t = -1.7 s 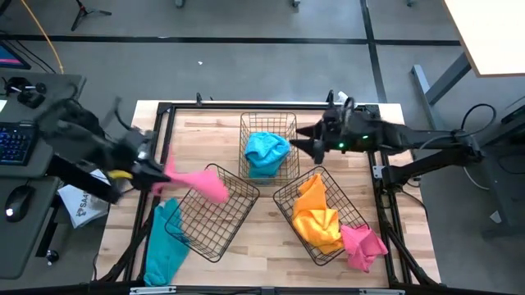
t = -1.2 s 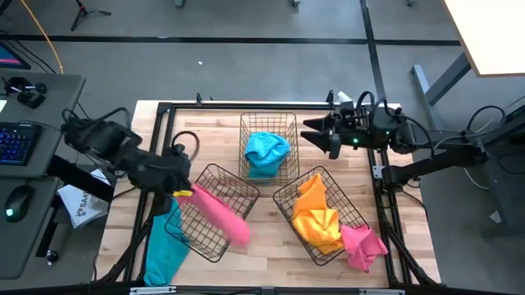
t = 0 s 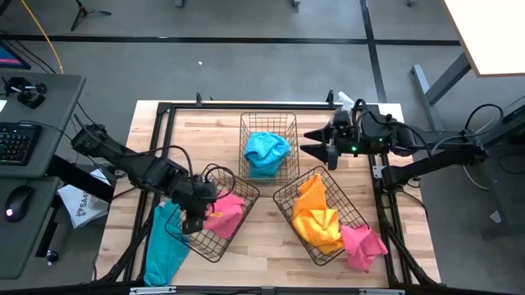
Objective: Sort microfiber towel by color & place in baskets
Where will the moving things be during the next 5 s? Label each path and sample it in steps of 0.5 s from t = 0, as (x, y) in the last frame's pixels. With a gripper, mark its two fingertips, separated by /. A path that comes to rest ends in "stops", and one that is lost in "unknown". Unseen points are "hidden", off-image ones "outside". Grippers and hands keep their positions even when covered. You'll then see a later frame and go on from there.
pink microfiber towel: (362, 246) (361, 246) (361, 246) (360, 247) (359, 254) (359, 254) (358, 252) (358, 252) (358, 251) (348, 258) (315, 254)
robot's left gripper: (206, 209)/(206, 218) (215, 200)/(215, 211) (221, 191)/(220, 202) (220, 192)/(220, 202) (221, 156)/(220, 167) (207, 132)/(206, 144) (221, 147)/(220, 158) (243, 153)/(241, 163) (250, 153)/(248, 163) (245, 149)/(243, 159) (220, 124)/(214, 136)
robot's right gripper: (300, 147)/(304, 136) (333, 223)/(340, 216) (352, 261)/(366, 252) (352, 262)/(361, 253) (342, 258)/(342, 258) (323, 242)/(323, 242) outside (361, 284)/(371, 268) (357, 272)/(368, 259) (362, 274)/(363, 273) (329, 251)/(329, 251)

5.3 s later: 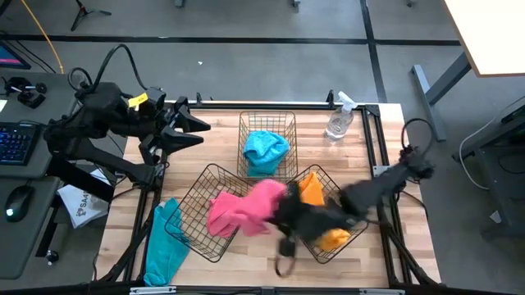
pink microfiber towel: (258, 206) (235, 205) (218, 204) (221, 208) (224, 212) stops
teal microfiber towel: (166, 243) (166, 243) (166, 243) (166, 243) (166, 243) (166, 243) (166, 243) (166, 243) (167, 247) (201, 228) (248, 158)
robot's left gripper: (211, 127)/(205, 138) (207, 129)/(201, 139) (210, 132)/(205, 142) (211, 170)/(209, 179) (179, 253)/(181, 265) (156, 272)/(162, 283) (164, 269)/(170, 279) (165, 267)/(171, 275) (167, 275)/(168, 276) (165, 281)/(165, 281) (242, 154)/(242, 154)
robot's right gripper: (264, 216)/(264, 216) (220, 196)/(220, 196) (217, 208)/(221, 197) (235, 212)/(235, 196) (267, 230)/(266, 211) (266, 228)/(266, 208) (266, 227)/(266, 208) (266, 227)/(266, 208) (266, 227)/(266, 208) (269, 235)/(266, 216) (295, 195)/(292, 174)

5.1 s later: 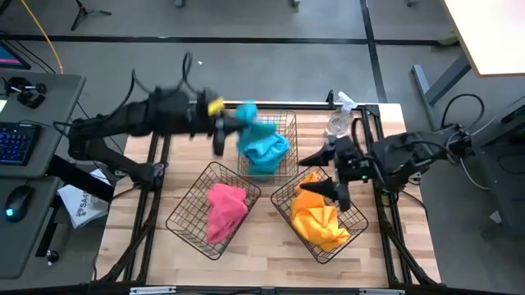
teal microfiber towel: (253, 129) (275, 139) (274, 148) (269, 152) stops
robot's left gripper: (249, 128)/(249, 128) (277, 121)/(277, 121) (265, 134)/(266, 136) (248, 136)/(252, 143) (236, 159)/(237, 167) (214, 165)/(213, 169) (203, 167)/(203, 167) stops
robot's right gripper: (300, 187)/(298, 167) (298, 181)/(302, 162) (300, 192)/(304, 173) (300, 191)/(305, 171) (307, 185)/(315, 168) (307, 184)/(316, 170) (308, 184)/(316, 172) (326, 190)/(335, 177) (332, 187)/(335, 179) (330, 160)/(330, 153) (332, 167)/(331, 163)

